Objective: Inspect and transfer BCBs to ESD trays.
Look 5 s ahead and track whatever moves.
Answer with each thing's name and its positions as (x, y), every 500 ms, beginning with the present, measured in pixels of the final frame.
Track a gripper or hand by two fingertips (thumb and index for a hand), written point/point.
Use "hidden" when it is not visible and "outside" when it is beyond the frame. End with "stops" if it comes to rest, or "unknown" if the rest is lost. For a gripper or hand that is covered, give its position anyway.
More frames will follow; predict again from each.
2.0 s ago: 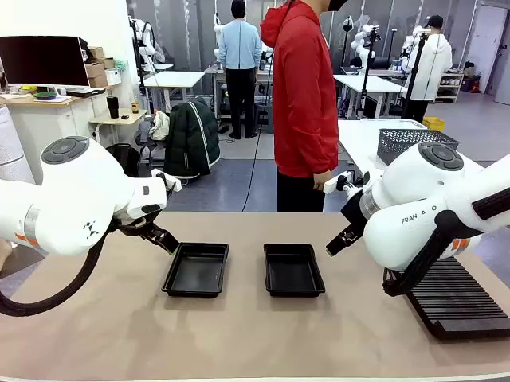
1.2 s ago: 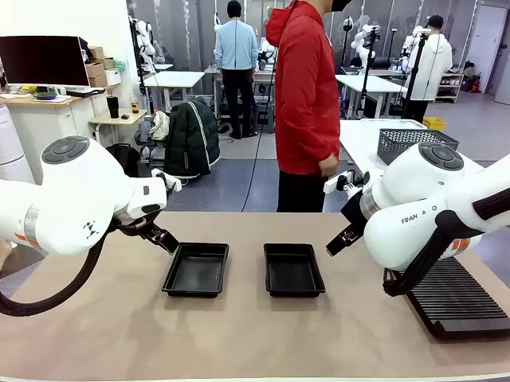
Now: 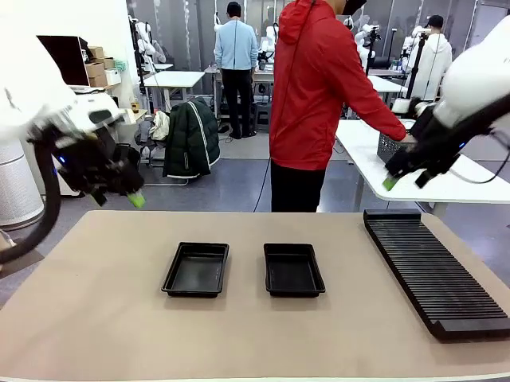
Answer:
green circuit board: hidden hidden hidden (383, 89) (382, 90) (391, 97) (389, 98) (390, 102) (392, 99) (397, 100) (399, 99)
hand on the left: (414, 148)/(419, 153) (431, 120)/(438, 119) (411, 107)/(417, 105) (390, 93)/(396, 92) (388, 94)/(393, 92) (372, 112)/(375, 114) (377, 103)/(380, 106) (386, 102)/(389, 104) (394, 98)/(398, 101) (400, 99)/(404, 102) (400, 98)/(404, 102)
hand on the right: outside outside outside (375, 91)/(387, 84) (378, 92)/(395, 86) (382, 99)/(400, 93) (381, 99)/(397, 94) (382, 99)/(392, 99) (383, 96)/(391, 95) (385, 97)/(393, 96) (381, 98)/(387, 97)
robot's left gripper: (141, 207)/(107, 205) (110, 151)/(73, 162) (96, 141)/(59, 157) (93, 133)/(57, 150) (94, 129)/(57, 146) stops
robot's right gripper: (415, 187)/(386, 188) (451, 168)/(420, 156) (468, 150)/(439, 128) (477, 149)/(449, 125) (477, 143)/(449, 118) (477, 142)/(449, 117) (481, 132)/(453, 107) (489, 116)/(461, 91) (492, 114)/(463, 89) stops

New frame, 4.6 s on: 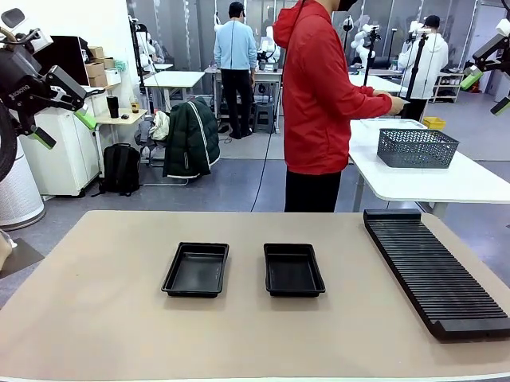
green circuit board: (398, 100) (399, 98) (400, 97) (399, 95) (391, 96) (387, 95) (379, 101) (367, 109) (349, 152) (425, 188) (421, 230)
hand on the left: (401, 99)/(405, 103) (400, 98)/(403, 102) (399, 96)/(402, 101) (399, 94)/(401, 100) (396, 96)/(399, 100) (394, 96)/(397, 99) (383, 101)/(385, 105) (367, 109)/(367, 116) (331, 155)/(324, 170) (277, 197)/(269, 204) (271, 195)/(265, 201)
hand on the right: (386, 97)/(393, 96) (379, 98)/(386, 97) (373, 100)/(379, 98) (367, 100)/(372, 99) (364, 100)/(370, 99) (362, 100)/(368, 99) (363, 100)/(370, 99) (366, 102)/(372, 101) (356, 147)/(363, 149) (429, 175)/(435, 181) (424, 218)/(429, 224)

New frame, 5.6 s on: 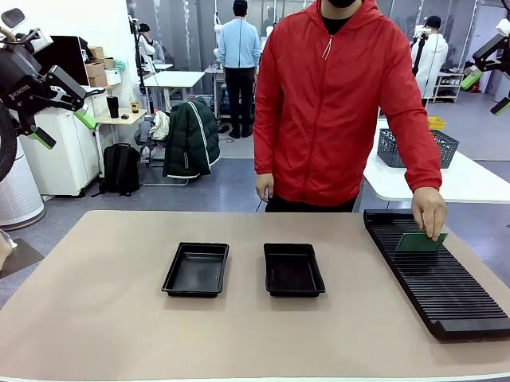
green circuit board: hidden hidden hidden hidden hidden hidden hidden hidden hidden (437, 125) (421, 110)
hand on the left: (270, 195)/(266, 201) (259, 203)/(257, 208) (264, 209)/(259, 215) (292, 209)/(287, 215) (326, 193)/(321, 198) (379, 139)/(380, 146) (411, 127)/(413, 131) (413, 145)/(419, 147) (416, 142)/(422, 143) (434, 127)/(439, 122) (421, 110)/(427, 106)
hand on the right: (422, 228)/(430, 237) (388, 179)/(393, 187) (361, 170)/(365, 174) (355, 167)/(359, 171) outside outside outside outside outside outside outside
robot's right gripper: (492, 113)/(464, 89) (492, 113)/(464, 89) (492, 113)/(464, 89) (485, 117)/(459, 96) (470, 139)/(456, 136) (447, 166)/(447, 178) (432, 189)/(442, 208) (427, 206)/(438, 227) (424, 218)/(436, 240) (425, 226)/(438, 248) (425, 227)/(438, 249)

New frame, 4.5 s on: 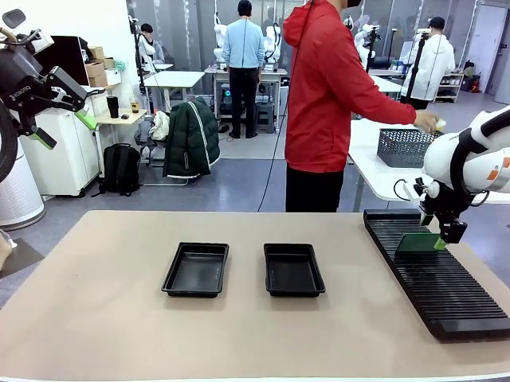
green circuit board: (422, 243) (422, 243) (422, 243) (422, 243) (422, 243) (422, 243) (422, 242) (423, 238) (430, 222) (437, 206) (460, 170)
green circuit board: (437, 125) (421, 110) (405, 95) (404, 96) (408, 101) (408, 100) (404, 101) (400, 99) stops
hand on the left: (434, 127)/(439, 122) (421, 110)/(427, 106) (407, 93)/(414, 91) (397, 101)/(401, 102) (388, 116)/(388, 121) (388, 110)/(389, 115) (395, 99)/(397, 104) (399, 95)/(402, 99) stops
hand on the right: outside outside (397, 84)/(408, 81) (396, 91)/(411, 85) (396, 99)/(415, 91) (397, 99)/(415, 91) (395, 96)/(408, 93) (395, 92)/(406, 92) (394, 92)/(403, 92) (393, 92)/(401, 92) (389, 91)/(396, 92)
robot's right gripper: (425, 226)/(438, 248) (425, 227)/(438, 249) (425, 227)/(437, 249) (423, 231)/(433, 248) (421, 235)/(428, 247) (421, 236)/(426, 245) (423, 239)/(426, 243) (425, 240)/(425, 241) (425, 238)/(425, 239) (442, 202)/(442, 203) (467, 163)/(468, 164)

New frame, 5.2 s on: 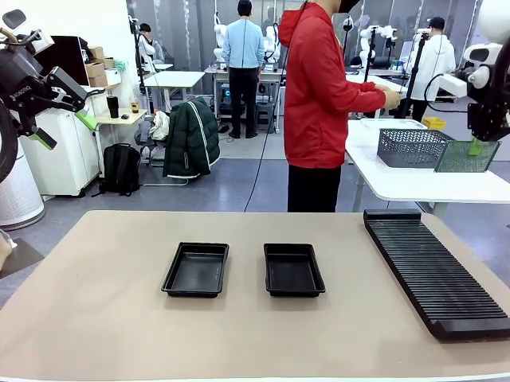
green circuit board: (467, 157) (473, 138) (472, 141) (472, 141) (472, 141) (448, 151) (404, 178) (357, 204) (310, 222) (266, 230) (227, 236)
hand on the left: (398, 95)/(400, 99) (398, 96)/(401, 101) (398, 89)/(405, 103) (402, 94)/(405, 102) (402, 97)/(404, 102) (401, 98)/(404, 101) (392, 99)/(395, 103) (382, 98)/(384, 103) (369, 110)/(369, 118) (346, 151)/(344, 158) (329, 175)/(324, 181)
hand on the right: (387, 91)/(394, 92) (385, 91)/(392, 92) (379, 93)/(387, 91) (367, 97)/(374, 97) outside outside outside (373, 96)/(382, 91) (371, 95)/(380, 90) outside outside
robot's right gripper: (472, 154)/(472, 154) (477, 135)/(478, 136) (476, 137)/(477, 138) (476, 138)/(477, 138) (476, 137)/(477, 138) (456, 145)/(456, 145) (412, 177)/(411, 177) (363, 202)/(362, 202) (314, 224)/(313, 223) (266, 229)/(265, 229) (227, 232)/(227, 232)

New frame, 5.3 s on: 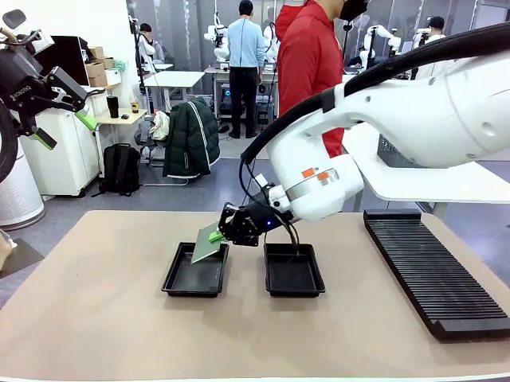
green circuit board: (207, 242) (197, 252) (191, 264) (189, 270) (190, 270) (190, 270) (193, 272) (198, 274) stops
robot's right gripper: (212, 239)/(211, 239) (201, 249)/(200, 249) (194, 261)/(193, 261) (193, 267)/(193, 266) (193, 266)/(193, 266) (197, 268)/(189, 261) (213, 265)/(191, 252) (242, 244)/(210, 238) (251, 224)/(216, 221) (257, 227)/(222, 224) (255, 227)/(219, 224)

